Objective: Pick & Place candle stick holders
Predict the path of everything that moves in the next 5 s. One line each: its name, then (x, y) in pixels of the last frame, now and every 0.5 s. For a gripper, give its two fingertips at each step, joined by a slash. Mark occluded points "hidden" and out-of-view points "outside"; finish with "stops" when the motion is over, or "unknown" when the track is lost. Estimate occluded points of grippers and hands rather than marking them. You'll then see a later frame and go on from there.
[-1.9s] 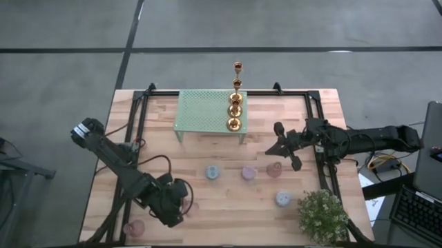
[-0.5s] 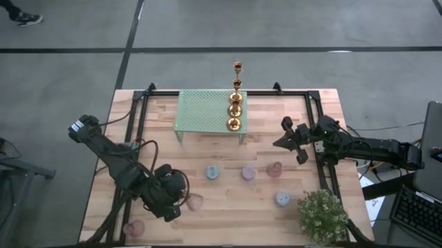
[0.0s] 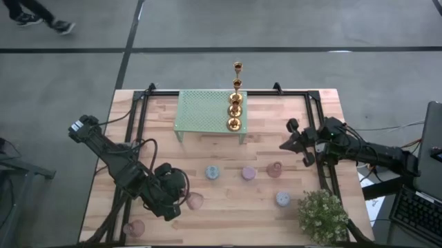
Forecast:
pink glass candlestick holder: (193, 199) (193, 189) (195, 167) (196, 143) (198, 123) (203, 112) (208, 101) (211, 99) stops
robot's left gripper: (184, 194)/(185, 196) (184, 184)/(185, 185) (187, 159)/(187, 160) (189, 136)/(189, 137) (186, 110)/(187, 111) (197, 95)/(197, 96) (204, 93)/(204, 94) (208, 93)/(208, 94) (211, 91)/(212, 94) stops

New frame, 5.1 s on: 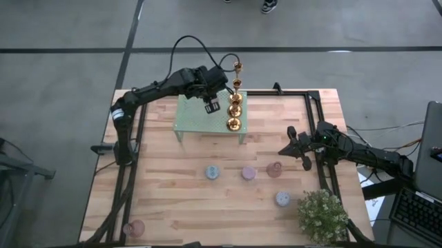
pink glass candlestick holder: (212, 99) (212, 98) (210, 97) (210, 97) (212, 97) (215, 96) (218, 94) stops
robot's left gripper: (211, 89)/(212, 91) (210, 87)/(211, 89) (203, 83)/(205, 86) (197, 91)/(200, 98) (201, 88)/(204, 93) (206, 88)/(208, 94) (211, 89)/(213, 94) (211, 88)/(213, 93) (212, 88)/(215, 94) (198, 120)/(199, 125) (183, 178)/(182, 185)

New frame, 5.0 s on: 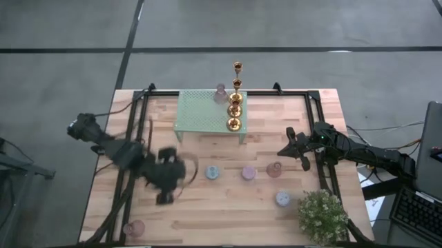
pink glass candlestick holder: (135, 228) hidden hidden hidden hidden hidden hidden hidden hidden hidden (214, 114)
robot's left gripper: (183, 178)/(182, 185) (161, 214)/(161, 222) (141, 229)/(140, 237) (128, 231)/(128, 239) (129, 234)/(129, 241) (133, 232)/(133, 234) (149, 218)/(150, 219) (166, 198)/(166, 200) (184, 176)/(184, 177) (200, 141)/(200, 143) (209, 113)/(209, 114)

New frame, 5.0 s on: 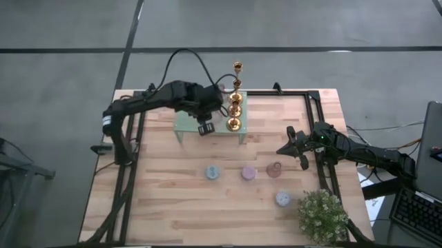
pink glass candlestick holder: (214, 114) (216, 111) (217, 110) (217, 110) (216, 110) (215, 110) (215, 110) (215, 110) (216, 110) (217, 108) (220, 107)
robot's left gripper: (209, 113)/(209, 114) (212, 107)/(213, 108) (212, 106)/(213, 108) (217, 103)/(218, 106) (210, 104)/(211, 107) (208, 98)/(209, 101) (205, 103)/(207, 106) (208, 110)/(209, 112) (211, 114)/(211, 114) (212, 108)/(212, 109) (214, 109)/(214, 109)

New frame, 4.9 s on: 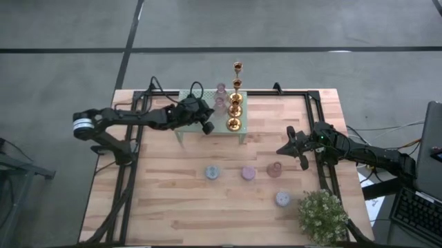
robot's left gripper: (213, 109)/(214, 110) (215, 111)/(215, 112) (205, 132)/(205, 133) (187, 142)/(187, 143) (179, 145)/(179, 145) stops
robot's right gripper: (276, 153)/(276, 153) (276, 153)/(276, 153) (276, 153)/(276, 153) (279, 150)/(279, 150) (282, 155)/(282, 155) (277, 159)/(276, 157) (278, 174)/(277, 169) (278, 173)/(278, 169) (277, 171)/(277, 168) (271, 170)/(271, 170) (251, 172)/(250, 171)

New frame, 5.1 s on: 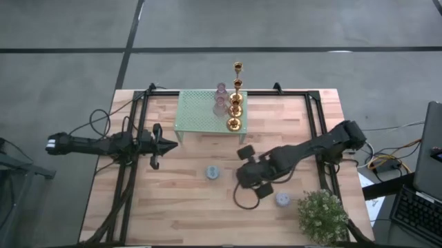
robot's left gripper: (178, 145)/(178, 146) (178, 145)/(178, 146) (178, 145)/(178, 146) (178, 145)/(178, 145) (174, 133)/(174, 133) (180, 133)/(178, 138) (217, 156)/(217, 166) (229, 166)/(229, 176) (230, 176)/(229, 185) (227, 175)/(227, 184) (227, 176)/(227, 182)
robot's right gripper: (245, 174)/(245, 173) (233, 183)/(232, 182) (228, 178)/(227, 176) (234, 179)/(230, 172) (249, 184)/(246, 177) (265, 176)/(263, 173) (275, 170)/(275, 170) (281, 166)/(281, 166) (282, 165)/(282, 165) (281, 163)/(281, 163) (280, 162)/(280, 162)

